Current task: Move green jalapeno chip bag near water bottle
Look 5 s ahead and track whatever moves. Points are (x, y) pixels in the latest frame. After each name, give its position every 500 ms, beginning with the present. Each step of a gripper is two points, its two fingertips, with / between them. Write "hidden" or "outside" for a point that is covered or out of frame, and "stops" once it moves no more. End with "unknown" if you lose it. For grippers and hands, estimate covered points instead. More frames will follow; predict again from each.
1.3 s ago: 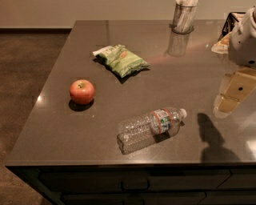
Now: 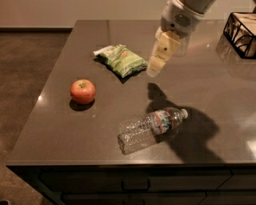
green jalapeno chip bag: (121, 60) (121, 60) (121, 60) (121, 60) (121, 60) (124, 59) (133, 60) (140, 68) (144, 74) (146, 80) (148, 87)
robot gripper: (152, 75)/(151, 63) (132, 72)/(144, 54) (113, 70)/(138, 46) (112, 71)/(141, 51) (117, 71)/(140, 57) (126, 69)/(136, 61) (137, 67)/(143, 62) (146, 75)/(152, 69) (151, 81)/(158, 75) (152, 86)/(161, 79) (150, 91)/(162, 82)

